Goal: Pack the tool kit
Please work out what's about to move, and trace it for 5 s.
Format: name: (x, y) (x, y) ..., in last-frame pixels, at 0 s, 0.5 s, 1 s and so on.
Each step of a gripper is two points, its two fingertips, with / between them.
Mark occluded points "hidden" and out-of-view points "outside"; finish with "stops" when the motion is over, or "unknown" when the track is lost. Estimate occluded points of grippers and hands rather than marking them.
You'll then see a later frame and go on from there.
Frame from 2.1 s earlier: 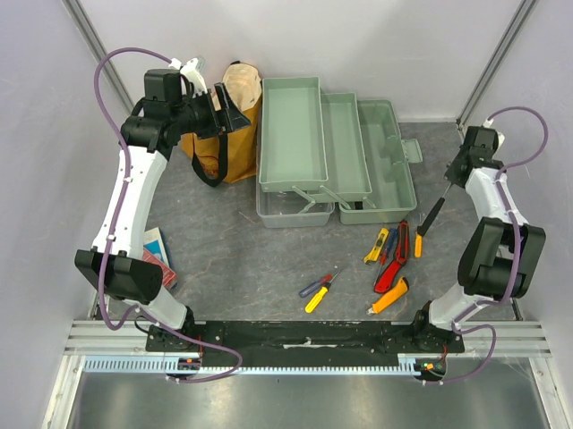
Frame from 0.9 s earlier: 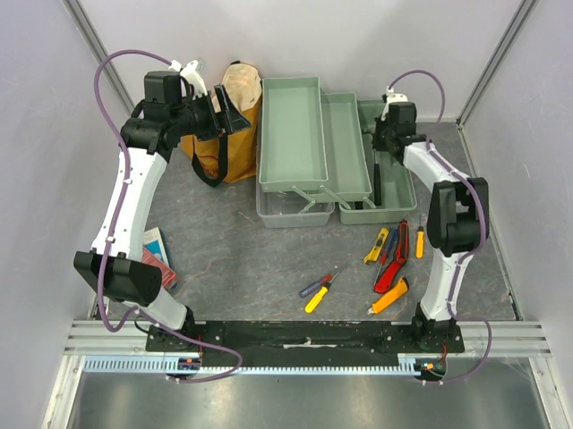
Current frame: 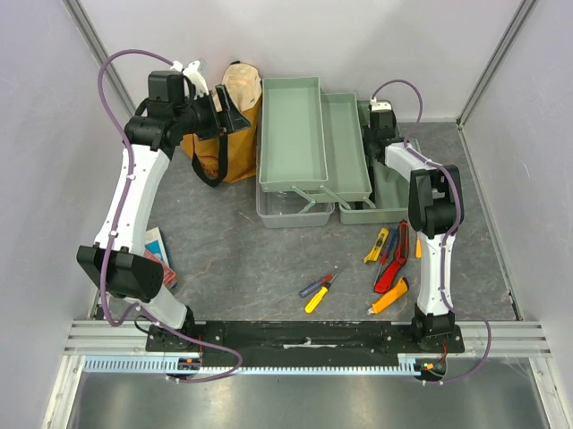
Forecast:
red and black utility knife: (402, 241) (402, 241) (402, 241) (402, 241) (402, 241) (402, 241) (400, 239) (404, 237) (410, 233) (418, 203) (358, 144)
robot's left gripper: (228, 129)/(249, 123) (228, 126)/(249, 121) (228, 127)/(249, 121) (232, 137)/(251, 132) (233, 140)/(251, 135) (232, 140)/(250, 135) (232, 140)/(250, 135) (232, 140)/(251, 135) (232, 140)/(250, 135) (232, 140)/(250, 135) (232, 146)/(250, 142)
robot's right gripper: (373, 147)/(373, 147) (369, 146)/(378, 146) (385, 126)/(390, 126) (425, 163)/(444, 171) (407, 229)/(430, 240) (389, 246)/(406, 255) (394, 246)/(403, 251) (396, 241)/(407, 247) (403, 235)/(412, 239) (414, 202)/(423, 208) (353, 147)/(362, 149)

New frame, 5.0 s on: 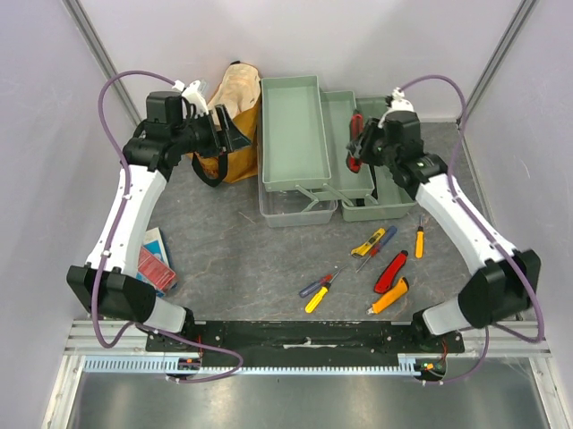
red and black utility knife: (355, 141) (332, 147) (330, 154) (329, 161) stops
red utility knife: (390, 273) (390, 273) (390, 273) (390, 273) (390, 273) (390, 273) (390, 273) (390, 273) (390, 273) (392, 258) (396, 218)
robot's left gripper: (232, 146)/(250, 142) (230, 148)/(248, 145) (228, 148)/(247, 144) (228, 148)/(247, 144) (228, 149)/(247, 145) (229, 151)/(248, 147) (230, 154)/(248, 149) (230, 159)/(249, 154) (230, 159)/(248, 154) (229, 158)/(248, 153) (227, 153)/(246, 149)
robot's right gripper: (352, 146)/(361, 148) (329, 152)/(337, 153) (325, 162)/(333, 164) (326, 164)/(340, 166) (385, 149)/(404, 156) (409, 210)/(428, 221) (394, 251)/(412, 264) (387, 254)/(404, 266) (388, 262)/(401, 270) (391, 254)/(398, 259) (407, 206)/(415, 211)

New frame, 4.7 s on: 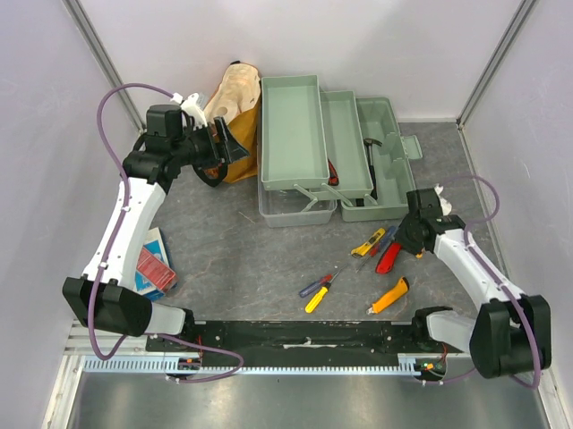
red utility knife: (392, 252) (397, 202) (374, 161) (347, 150) (339, 154) (335, 157) stops
robot's left gripper: (228, 157)/(247, 152) (227, 153)/(247, 149) (227, 153)/(247, 149) (227, 153)/(247, 149) (229, 154)/(248, 150) (229, 154)/(248, 150) (233, 152)/(251, 148) (238, 148)/(255, 145) (237, 152)/(255, 149) (235, 152)/(253, 149) (231, 152)/(249, 149)
robot's right gripper: (394, 241)/(401, 246) (409, 186)/(418, 191) (376, 141)/(384, 143) (346, 141)/(354, 142) (331, 146)/(338, 147) (329, 144)/(341, 147) (355, 144)/(372, 149) (376, 221)/(401, 230) (377, 272)/(406, 284) (373, 280)/(398, 294) (376, 280)/(390, 289)

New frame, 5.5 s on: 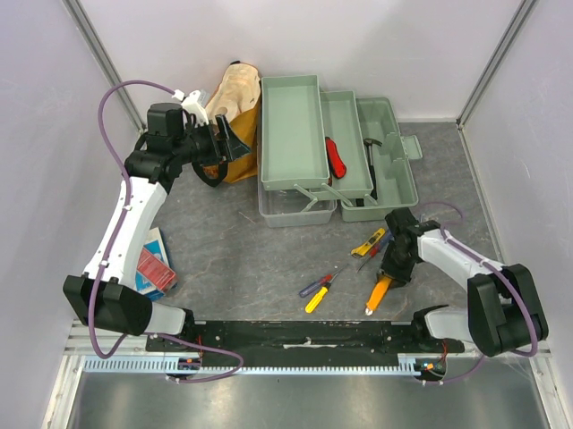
orange utility knife: (380, 292) (390, 215) (376, 154) (354, 156) (351, 160) stops
robot's right gripper: (379, 282)/(387, 286) (397, 196)/(405, 199) (379, 138)/(388, 140) (353, 142)/(361, 142) (349, 146)/(357, 146) (344, 143)/(360, 143) (360, 172)/(369, 171) (358, 225)/(358, 225) (368, 236)/(368, 236) (367, 235)/(374, 238) (376, 240)/(384, 244)

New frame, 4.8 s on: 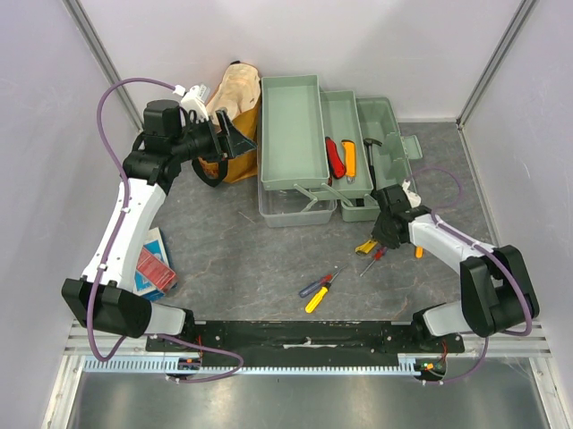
yellow box cutter: (372, 241) (371, 240) (371, 240) (377, 230) (384, 220) (385, 257) (322, 354) (305, 380) stops
robot's left gripper: (237, 148)/(254, 145) (236, 147)/(254, 144) (236, 147)/(253, 144) (236, 147)/(253, 144) (236, 147)/(253, 144) (236, 147)/(253, 144) (235, 147)/(253, 144) (263, 164)/(280, 167) (265, 222)/(284, 226) (265, 260)/(285, 263) (276, 319)/(295, 324)
robot's right gripper: (374, 238)/(382, 242) (374, 236)/(384, 241) (369, 231)/(386, 240) (378, 237)/(380, 238) (384, 230)/(384, 230) (392, 181)/(392, 181) (376, 148)/(381, 150) (374, 160)/(388, 165) (376, 163)/(393, 170) (376, 156)/(393, 165) (375, 187)/(393, 196)

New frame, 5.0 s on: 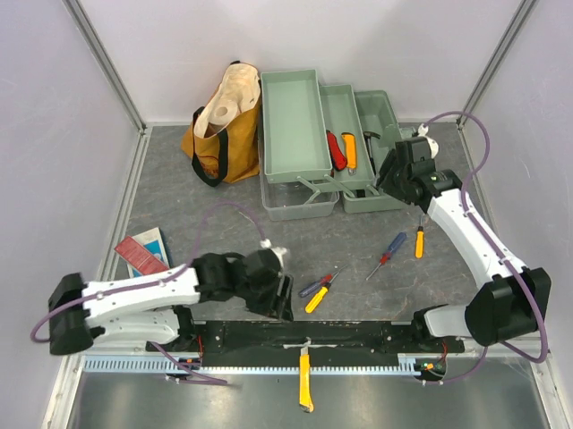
yellow box cutter: (305, 380) (305, 380) (308, 384) (307, 383) (302, 350) (301, 291) (298, 240) (308, 208) (311, 195) (310, 167) (338, 108)
robot's left gripper: (274, 314)/(292, 318) (300, 359)/(323, 369) (309, 375)/(327, 380) (311, 376)/(317, 378) (308, 353)/(313, 355) (301, 279)/(305, 280) (294, 212)/(298, 213) (309, 191)/(313, 192) (317, 186)/(320, 187) (296, 162)/(319, 165) (240, 136)/(266, 131)
robot's right gripper: (375, 183)/(393, 192) (376, 201)/(395, 209) (377, 206)/(396, 215) (379, 203)/(396, 211) (380, 201)/(397, 210) (373, 199)/(394, 208) (337, 200)/(347, 196) (315, 213)/(316, 195) (309, 206)/(309, 202) (303, 168)/(304, 166) (339, 101)/(342, 102)

